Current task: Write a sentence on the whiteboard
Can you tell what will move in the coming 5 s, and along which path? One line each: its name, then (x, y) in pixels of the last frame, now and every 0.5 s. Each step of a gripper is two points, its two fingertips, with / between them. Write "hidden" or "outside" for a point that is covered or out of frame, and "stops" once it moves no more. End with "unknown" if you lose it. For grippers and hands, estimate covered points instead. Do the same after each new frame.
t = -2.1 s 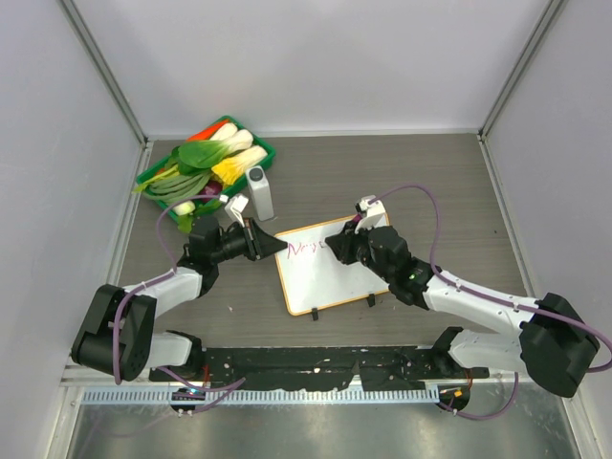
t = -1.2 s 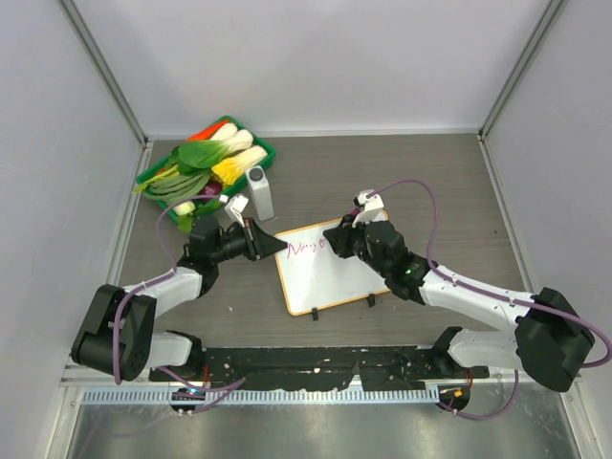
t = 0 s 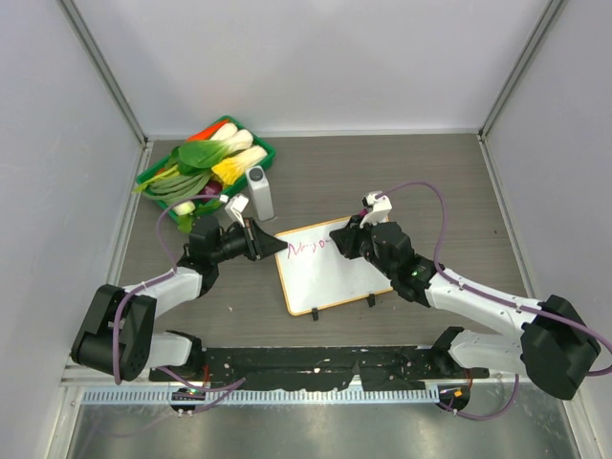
pink marker pen: (346, 227) (346, 230) (349, 240) (349, 237) (348, 231) (346, 225) (348, 225) (351, 227) (348, 228) (356, 222) (354, 224)
robot's right gripper: (333, 233)/(337, 232) (333, 237)/(336, 236) (336, 250)/(339, 249) (333, 234)/(336, 234) (334, 229)/(337, 228) (332, 231)/(336, 230) (334, 230)/(338, 229) (337, 234)/(341, 234) (333, 237)/(336, 237) (339, 231)/(342, 230) (338, 232)/(341, 232)

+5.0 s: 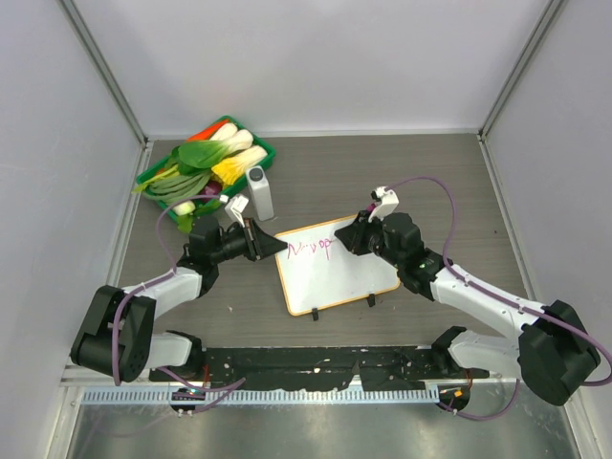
robot's right gripper: (338, 232)/(341, 232) (341, 242)/(344, 241) (342, 246)/(345, 245) (338, 230)/(341, 229) (340, 228)/(343, 228) (343, 230)/(346, 229) (338, 236)/(342, 235) (344, 228)/(348, 228) (349, 229)/(352, 228) (346, 227)/(350, 227) (345, 233)/(349, 233)

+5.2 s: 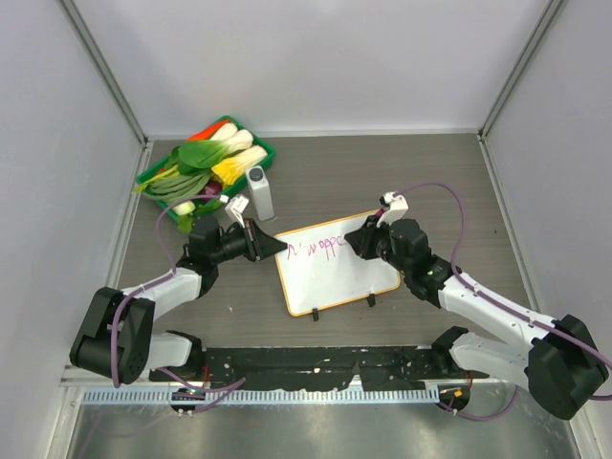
pink marker pen: (362, 227) (363, 221) (365, 218) (366, 218) (366, 221) (367, 224) (366, 219) (368, 218) (369, 219) stops
robot's right gripper: (348, 235)/(352, 235) (349, 228)/(352, 228) (348, 227)/(352, 227) (350, 227)/(354, 226) (352, 229)/(355, 229) (352, 234)/(356, 234) (352, 227)/(355, 227) (354, 225)/(358, 225) (356, 224)/(360, 224) (355, 227)/(358, 227) (361, 227)/(364, 227)

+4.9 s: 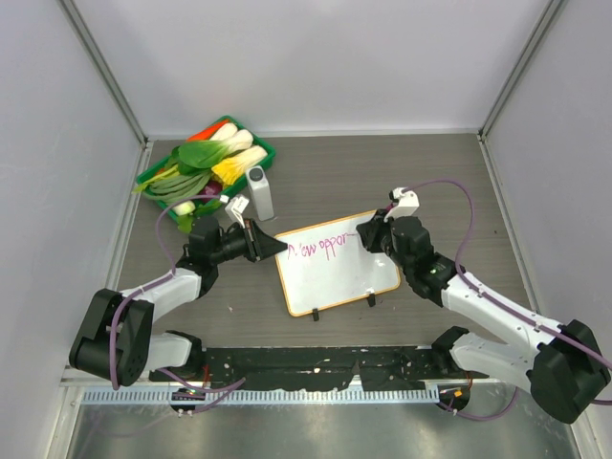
pink marker pen: (374, 220) (373, 218) (372, 216) (370, 219) (370, 222) (371, 224) (375, 221) (382, 218) (388, 216) stops
robot's right gripper: (360, 227)/(364, 227) (360, 225)/(365, 225) (358, 223)/(362, 223) (356, 227)/(360, 227) (356, 231)/(360, 231) (358, 233)/(362, 233) (361, 229)/(365, 229) (369, 222)/(373, 222) (373, 221)/(377, 221) stops

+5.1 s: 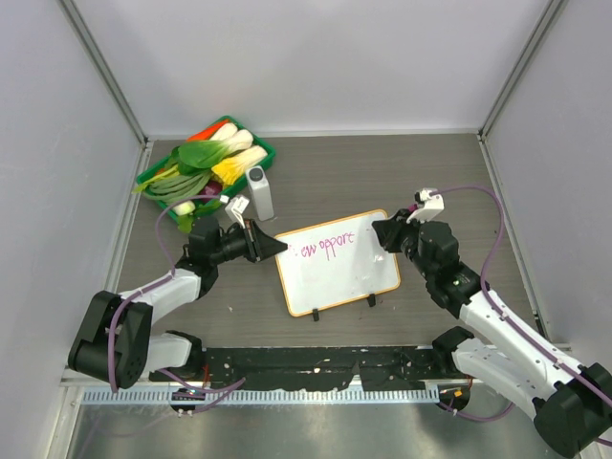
pink marker pen: (392, 218) (389, 218) (383, 219) (380, 219) (380, 221) (381, 224) (382, 220) stops
robot's right gripper: (375, 223)/(379, 223) (372, 223)/(376, 223) (365, 225)/(369, 225) (364, 226)/(367, 226) (363, 228)/(367, 228) (365, 233)/(369, 233) (367, 226)/(371, 226) stops

